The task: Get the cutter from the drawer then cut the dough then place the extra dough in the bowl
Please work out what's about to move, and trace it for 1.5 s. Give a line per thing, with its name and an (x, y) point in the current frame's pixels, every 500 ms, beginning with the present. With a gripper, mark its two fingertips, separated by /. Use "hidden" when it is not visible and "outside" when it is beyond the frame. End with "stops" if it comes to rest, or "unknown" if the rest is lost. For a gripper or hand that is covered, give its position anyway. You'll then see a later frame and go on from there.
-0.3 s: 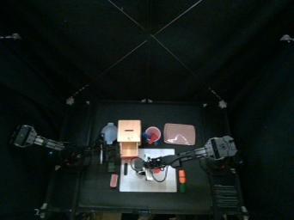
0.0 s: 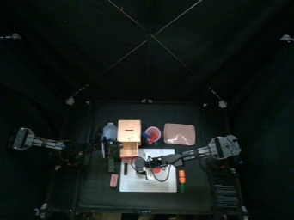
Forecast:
left gripper: (123, 147)/(122, 143) (121, 122)/(119, 118) (127, 122)/(125, 119) (130, 122)/(129, 119)
right gripper: (140, 164)/(140, 167) (133, 160)/(133, 167) (129, 157)/(130, 168) (127, 155)/(128, 169)

